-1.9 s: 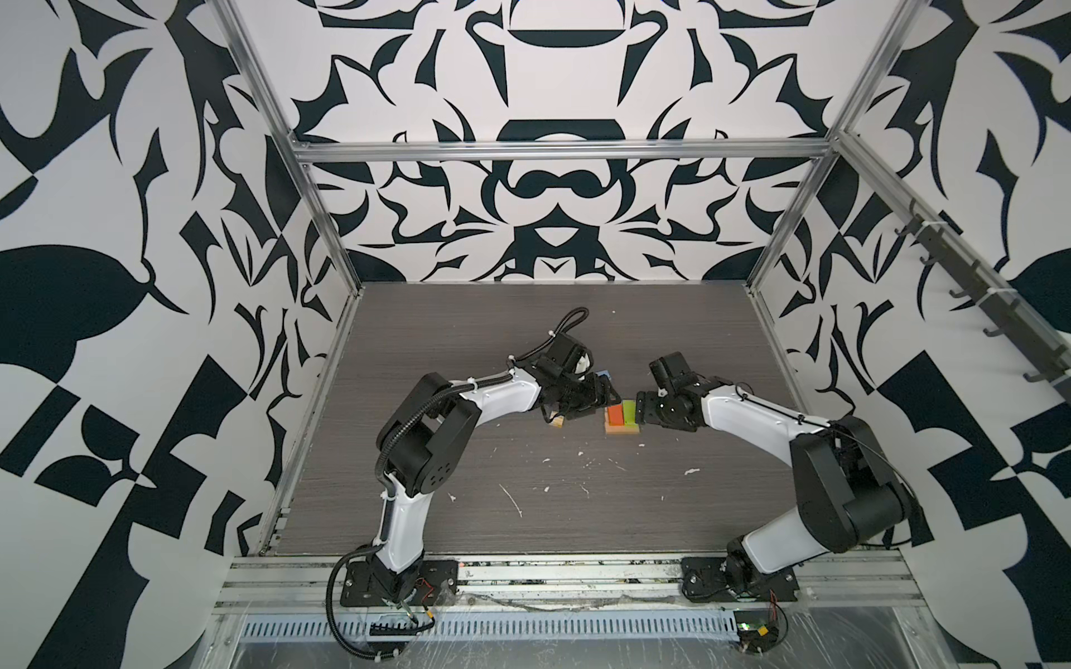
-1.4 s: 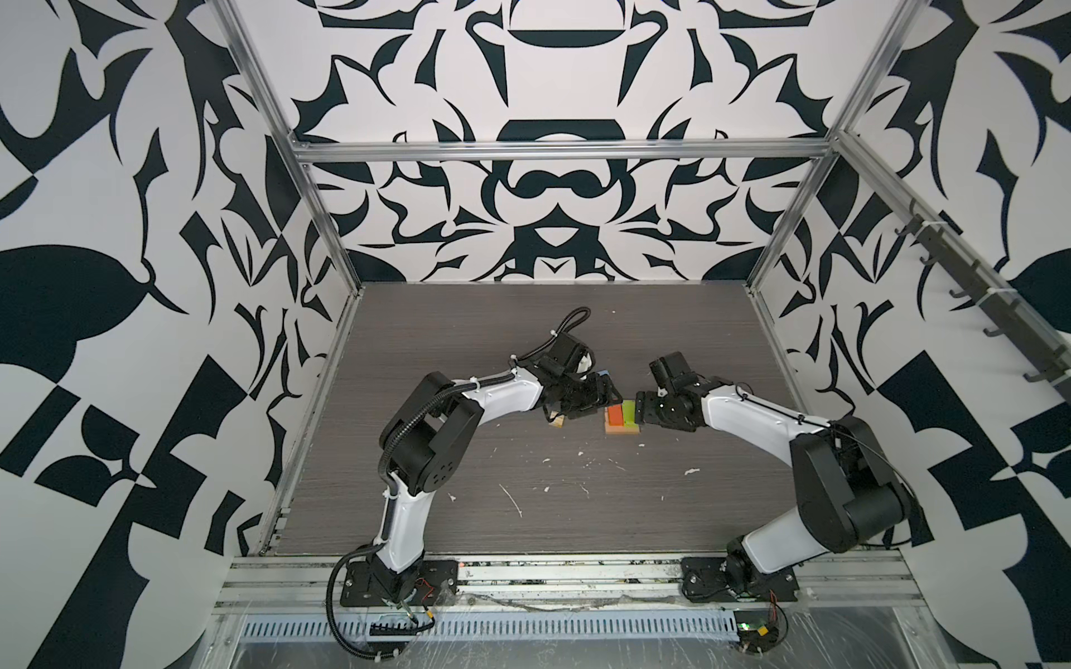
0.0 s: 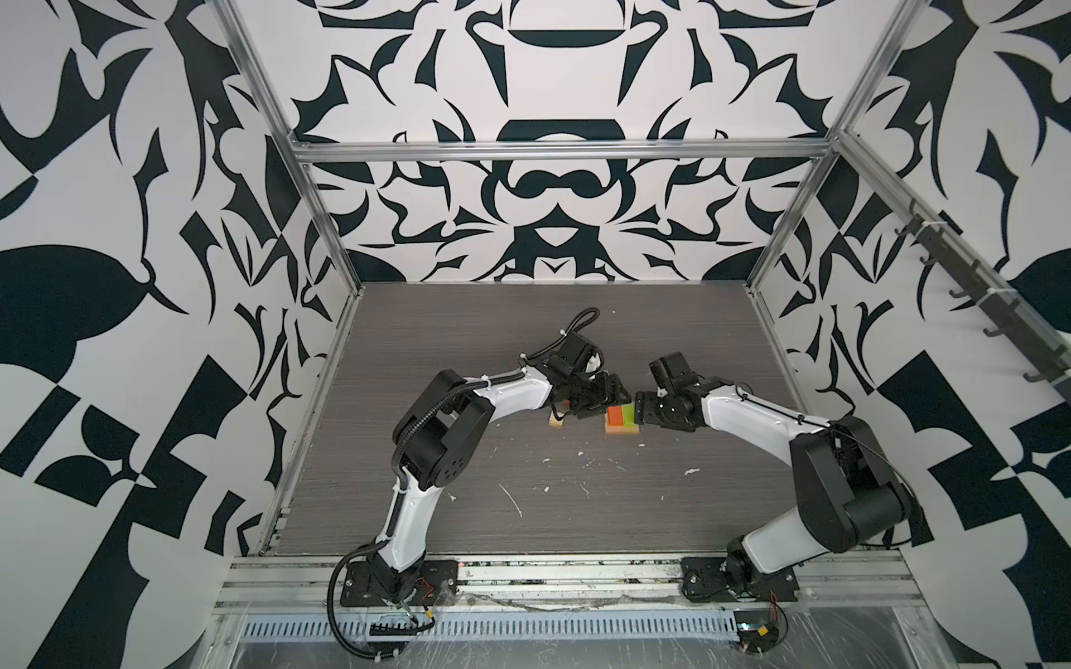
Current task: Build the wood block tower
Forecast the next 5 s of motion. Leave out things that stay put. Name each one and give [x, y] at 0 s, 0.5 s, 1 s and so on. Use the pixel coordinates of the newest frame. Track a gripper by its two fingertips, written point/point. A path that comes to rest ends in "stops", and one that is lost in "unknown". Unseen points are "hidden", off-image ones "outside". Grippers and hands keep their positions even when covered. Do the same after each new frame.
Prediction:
robot's left gripper: [607, 410]/[631, 401] [608, 412]/[633, 402] [609, 413]/[634, 402] [606, 402]/[631, 392] [570, 384]/[596, 375] [516, 394]/[544, 381] [493, 402]/[525, 389] [509, 406]/[538, 394] stops
robot's right gripper: [636, 413]/[669, 419] [637, 416]/[670, 421] [638, 416]/[670, 421] [640, 410]/[673, 416] [634, 399]/[668, 404] [606, 387]/[640, 390] [566, 377]/[600, 375] [557, 382]/[587, 377] [556, 385]/[582, 379] [558, 388]/[580, 382] [563, 372]/[586, 369]

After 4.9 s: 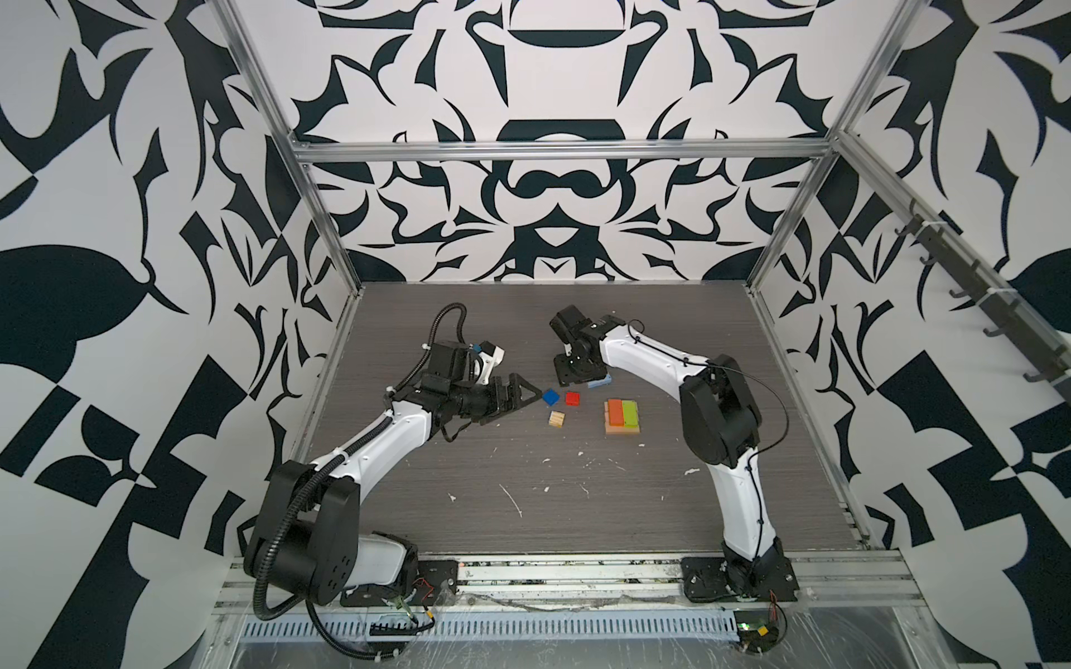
robot's right gripper: [561, 380]/[583, 376] [577, 370]/[601, 369] [604, 394]/[629, 395] [608, 406]/[633, 407] stops

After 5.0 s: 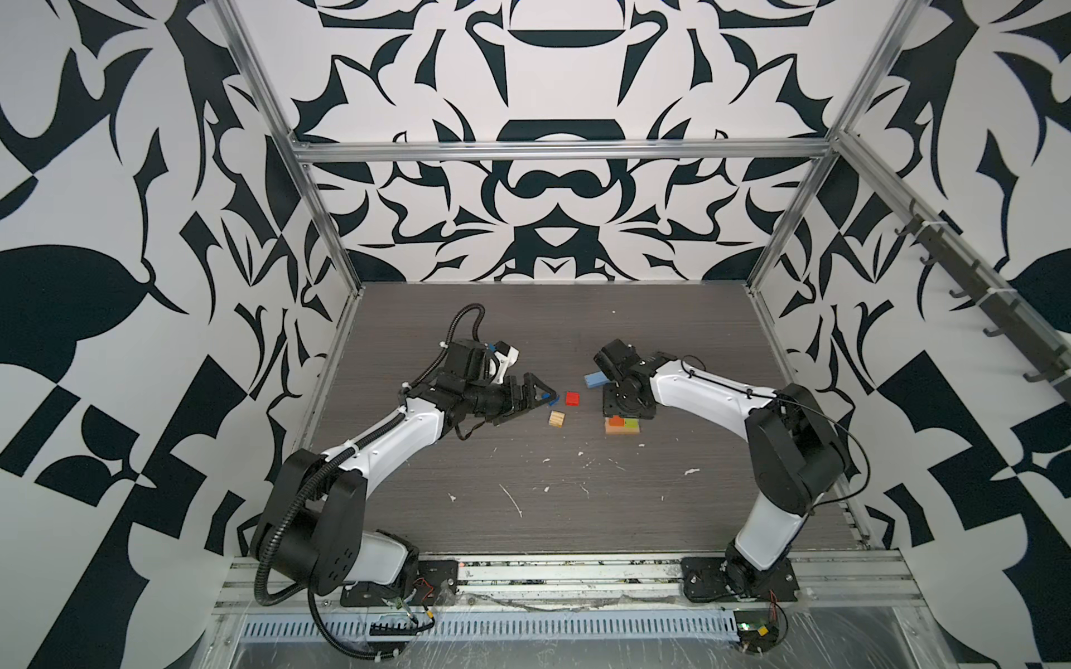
robot's right gripper: [612, 408]/[636, 410] [610, 409]/[637, 411] [608, 410]/[640, 411] [604, 405]/[644, 406] [590, 369]/[629, 363] [576, 379]/[610, 371] stops

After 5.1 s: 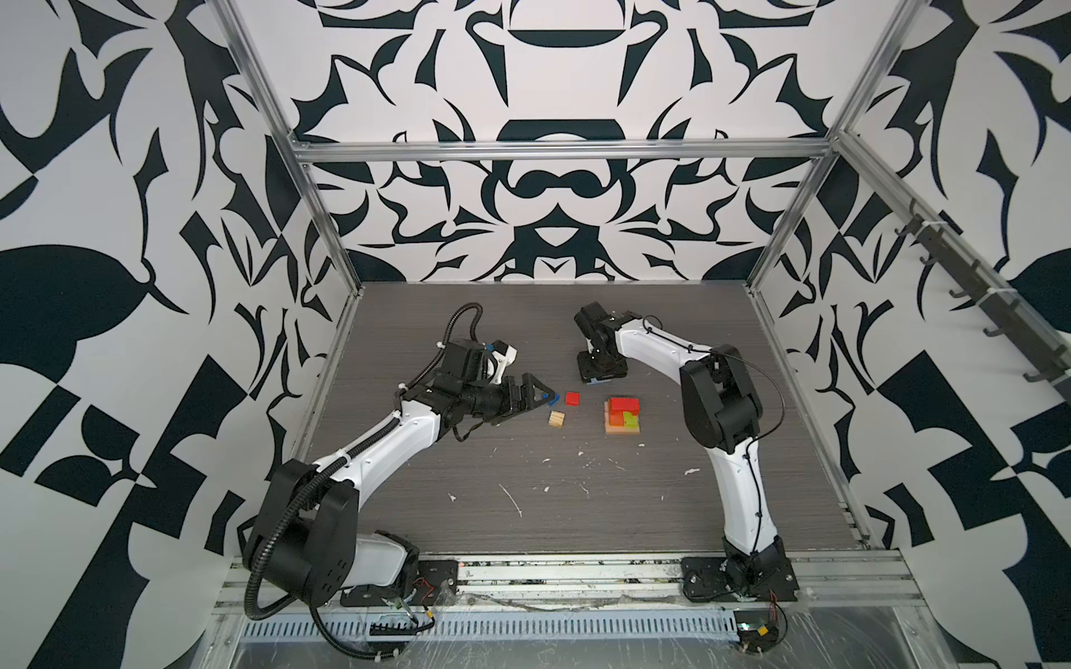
robot's right gripper: [585, 378]/[607, 375] [588, 356]/[611, 355] [600, 363]/[625, 364] [611, 383]/[637, 385] [613, 393]/[639, 395] stops

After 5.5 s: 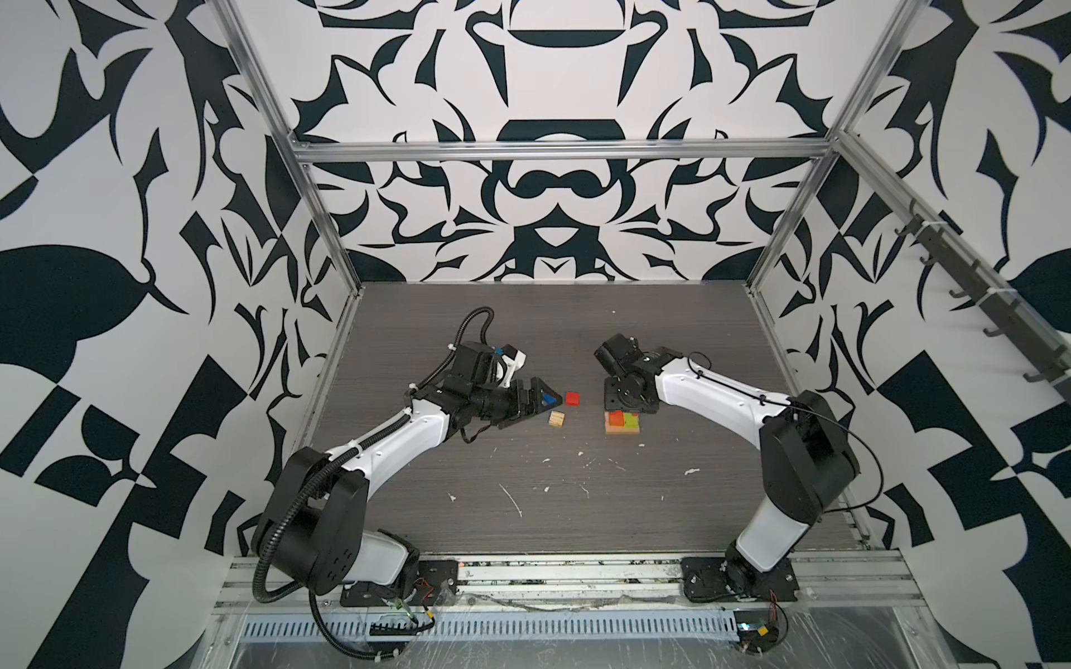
robot's left gripper: [534, 413]/[562, 402] [534, 413]/[562, 402] [534, 413]/[562, 402] [534, 414]/[562, 402] [529, 420]/[560, 408] [531, 419]/[565, 411] [506, 413]/[542, 401] [486, 414]/[522, 401] [488, 419]/[523, 406] stops
robot's right gripper: [612, 402]/[638, 403] [611, 402]/[639, 403] [610, 404]/[639, 405] [608, 405]/[641, 406] [607, 389]/[646, 388] [594, 391]/[629, 387] [560, 388]/[588, 381] [543, 396]/[565, 386] [542, 402]/[560, 392] stops

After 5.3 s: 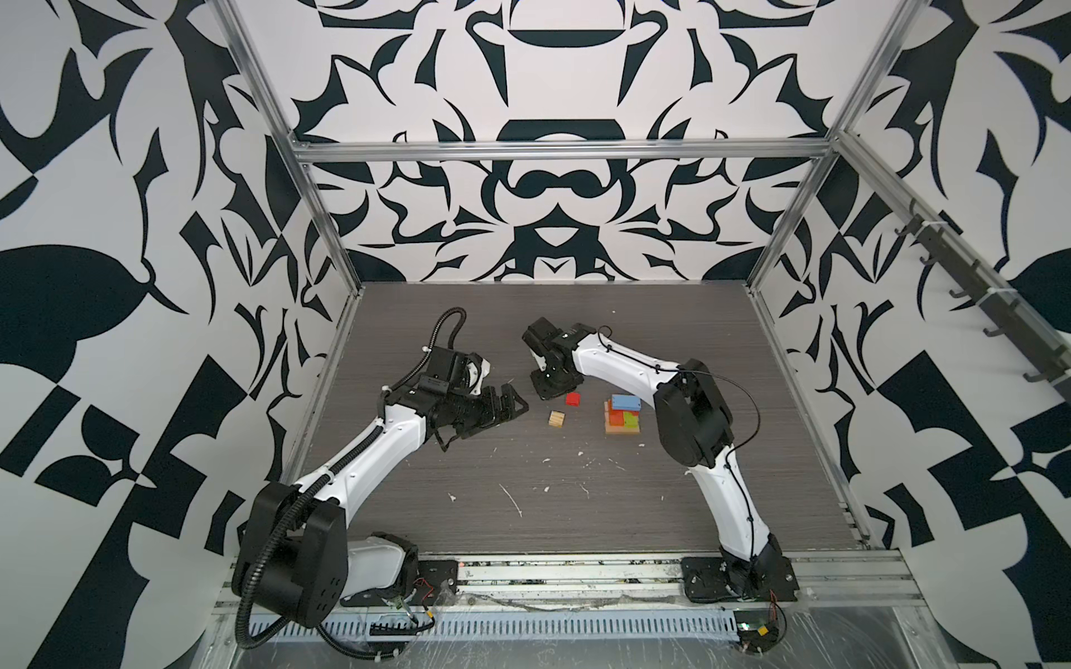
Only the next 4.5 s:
robot's left gripper: [494, 422]/[527, 408] [502, 417]/[533, 402] [512, 418]/[542, 403] [519, 420]/[549, 406] stops
robot's right gripper: [545, 395]/[554, 391] [556, 368]/[567, 366] [587, 383]/[598, 381] [609, 400]/[620, 398] [623, 401]/[635, 401] stops

